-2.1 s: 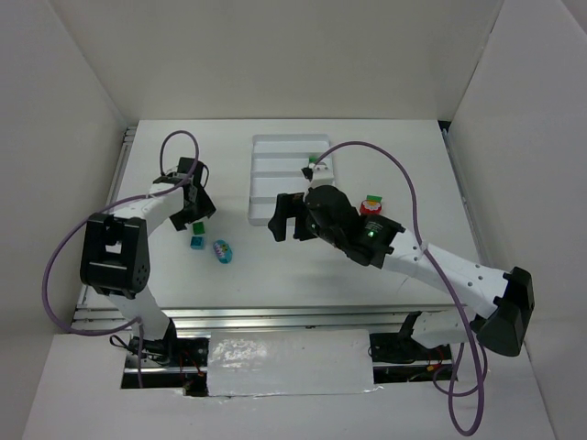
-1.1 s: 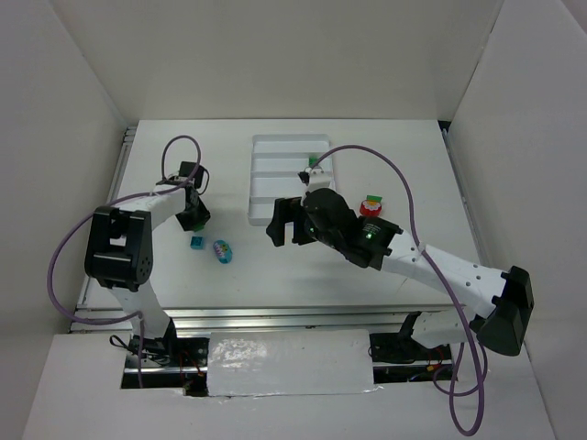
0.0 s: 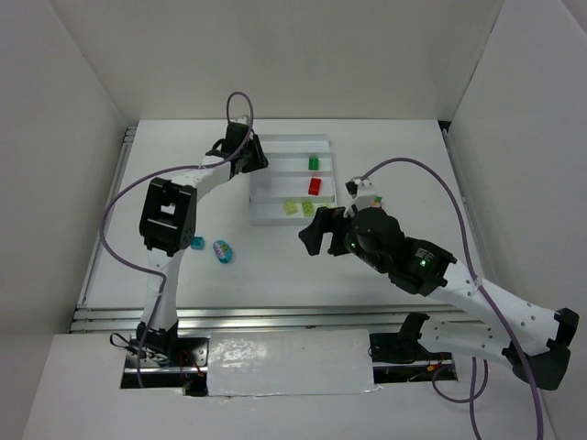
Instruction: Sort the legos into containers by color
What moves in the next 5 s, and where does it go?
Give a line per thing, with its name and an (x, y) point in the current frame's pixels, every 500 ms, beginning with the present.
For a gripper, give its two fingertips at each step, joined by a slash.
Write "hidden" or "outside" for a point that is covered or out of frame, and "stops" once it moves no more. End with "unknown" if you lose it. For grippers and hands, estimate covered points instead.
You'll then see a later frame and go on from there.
small green square brick: hidden (271, 157) (277, 165) stops
teal oval brick: (222, 251) (222, 251) (222, 251) (222, 251) (223, 251) (230, 256) (245, 251) (262, 203) (301, 144) (299, 136) (295, 138)
robot's left gripper: (257, 165)/(266, 162) (259, 152)/(274, 148) (246, 159)/(269, 153) (175, 193)/(205, 177) (122, 246)/(154, 225) (123, 243)/(154, 222) (184, 228)/(213, 217) (193, 224)/(220, 216) (184, 230)/(214, 223) stops
robot's right gripper: (300, 233)/(330, 228) (300, 241)/(329, 236) (295, 245)/(324, 238) (265, 260)/(294, 251) (215, 259)/(242, 246) (222, 256)/(234, 249) (239, 265)/(250, 254) (269, 184)/(283, 183) (298, 138)/(307, 145) (295, 131)/(301, 140) (295, 129)/(304, 142)

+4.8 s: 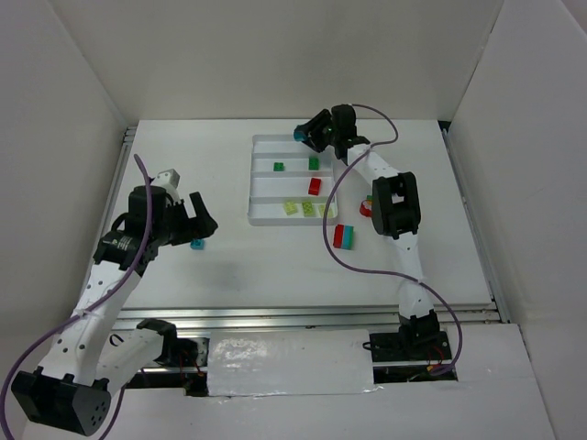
teal oval brick: (300, 136) (284, 143) hidden (283, 143) stops
robot's left gripper: (186, 230)/(215, 224) (183, 230)/(212, 223) (152, 236)/(182, 221) (173, 244)/(199, 230) (181, 251)/(206, 238) (183, 249)/(204, 236) (183, 253)/(204, 236) (185, 255)/(199, 231) (191, 253)/(199, 237) (201, 238)/(207, 228) (254, 137)/(262, 132)
robot's right gripper: (296, 131)/(303, 141) (296, 132)/(305, 145) (250, 148)/(276, 154) (268, 191)/(295, 190) (276, 214)/(302, 210) (278, 219)/(303, 214) (277, 221)/(301, 216) (278, 231)/(302, 225) (279, 233)/(303, 227) (281, 236)/(304, 230) (292, 234)/(315, 229)

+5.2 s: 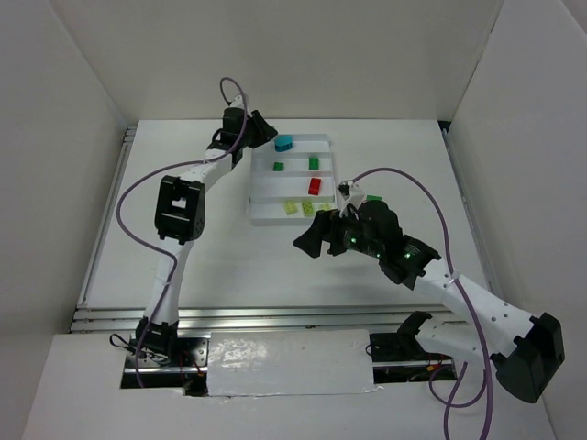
long red brick: hidden hidden hidden (338, 236) (338, 237) (325, 240) (289, 249) (291, 239) (288, 249) (286, 259) (283, 268)
long teal brick: hidden hidden hidden (347, 237) (347, 237) hidden hidden hidden hidden (294, 258) (293, 266)
flat green plate: hidden hidden hidden (351, 237) (351, 237) hidden hidden hidden hidden (302, 256) (301, 264)
robot's left gripper: (267, 135)/(275, 131) (264, 145)/(276, 140) (256, 131)/(275, 123) (221, 156)/(247, 145) (211, 222)/(238, 214) (229, 234)/(252, 228) (275, 240)/(291, 234) (291, 243)/(298, 241) (294, 241)/(300, 241) (288, 250)/(290, 258) (289, 262)/(287, 271)
robot's right gripper: (295, 241)/(318, 235) (297, 242)/(319, 236) (298, 239)/(323, 236) (329, 233)/(358, 239) (332, 241)/(353, 244) (316, 246)/(334, 246) (285, 262)/(300, 253) (287, 251)/(303, 243) (285, 261)/(307, 245) (307, 268)/(315, 245) (299, 267)/(301, 249)

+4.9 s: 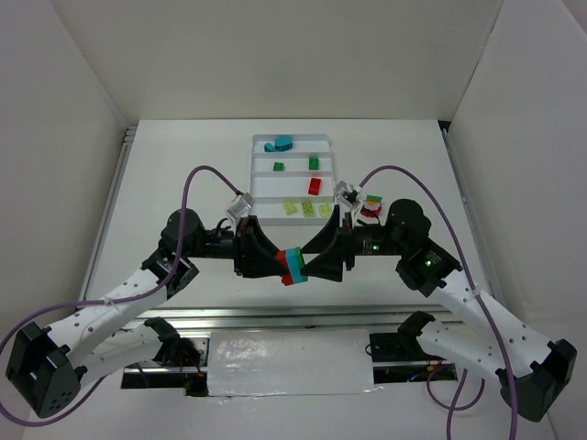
long red brick: (283, 268) (283, 269) (283, 269) (283, 267) (283, 266) (283, 267) (274, 260) (249, 248) (244, 258) (247, 266) (248, 266)
long teal brick: (293, 266) (293, 268) (293, 267) (293, 265) (292, 264) (292, 265) (284, 258) (257, 243) (252, 253) (255, 262) (256, 262)
flat green plate: (301, 264) (301, 266) (301, 265) (301, 264) (300, 263) (302, 264) (306, 244) (308, 184) (299, 165) (296, 161) (294, 163)
robot's left gripper: (289, 262)/(287, 270) (289, 263)/(287, 272) (289, 262)/(287, 272) (293, 259)/(292, 267) (293, 259)/(292, 267) (291, 259)/(291, 267) (284, 250)/(287, 257) (250, 238)/(259, 243) (244, 252)/(252, 257) (250, 257)/(258, 263) (251, 258)/(259, 263)
robot's right gripper: (300, 269)/(301, 249) (299, 263)/(299, 253) (298, 264)/(298, 257) (297, 263)/(297, 256) (296, 261)/(296, 255) (300, 263)/(299, 255) (304, 243)/(307, 238) (308, 176)/(316, 180) (301, 158)/(308, 163) (296, 154)/(303, 160) (290, 154)/(305, 166)

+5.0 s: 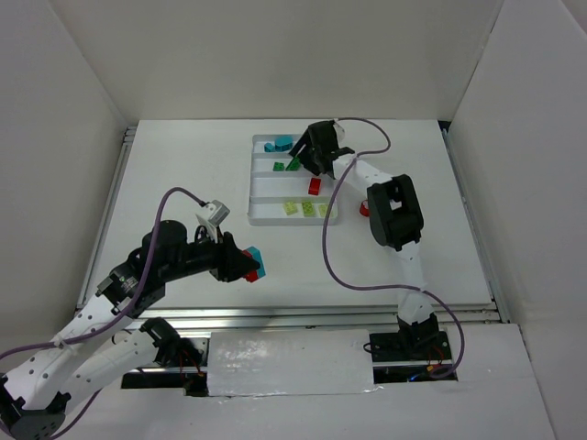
long red brick: (248, 266) (257, 262) (263, 260) (263, 261) (265, 262) (258, 269) (238, 260) (232, 260) (231, 264) (231, 262) (236, 258)
long teal brick: (256, 262) (266, 259) (273, 258) (273, 258) (273, 258) (286, 247) (305, 187) (307, 160) (302, 147) stops
robot's left gripper: (251, 258)/(259, 263) (261, 253)/(267, 260) (271, 252)/(273, 259) (272, 253)/(274, 261) (271, 254)/(273, 261) (264, 260)/(267, 268) (241, 247)/(249, 253) (226, 251)/(236, 257) (232, 254)/(241, 260) (231, 252)/(240, 258) (239, 248)/(247, 255)
robot's right gripper: (290, 154)/(305, 166) (280, 187)/(289, 185) (288, 284)/(278, 265) (277, 271)/(274, 259) (276, 270)/(273, 263) (293, 257)/(290, 250) (305, 177)/(313, 181) (298, 137)/(304, 145) (298, 143)/(301, 151) (293, 127)/(300, 144) (274, 170)/(282, 177)

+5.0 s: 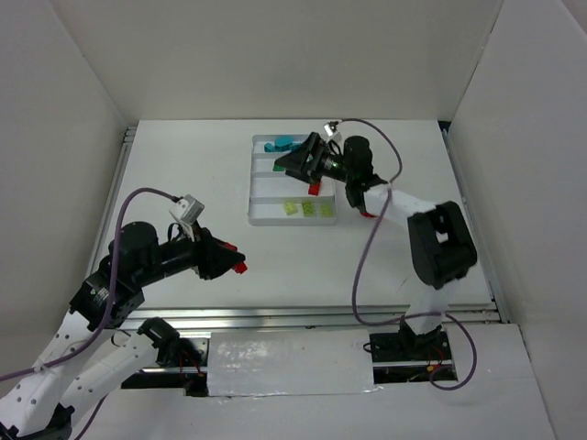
long red brick: (236, 258) (253, 253) (251, 254) (247, 253) (266, 217) (287, 180) (294, 184) stops
robot's left gripper: (237, 248)/(245, 255) (258, 242)/(260, 250) (259, 246)/(260, 253) (253, 239)/(260, 252) (188, 213)/(217, 204) (178, 241)/(210, 234) (184, 240)/(216, 235) (187, 240)/(218, 236) (188, 240)/(220, 237) stops
robot's right gripper: (275, 163)/(285, 173) (274, 265)/(266, 258) (258, 268)/(252, 256) (250, 264)/(248, 258) (264, 223)/(271, 224) (282, 181)/(292, 184) (294, 185)/(304, 188) (290, 180)/(311, 186) (344, 180)/(371, 190) (358, 201)/(385, 208) (360, 197)/(385, 204)

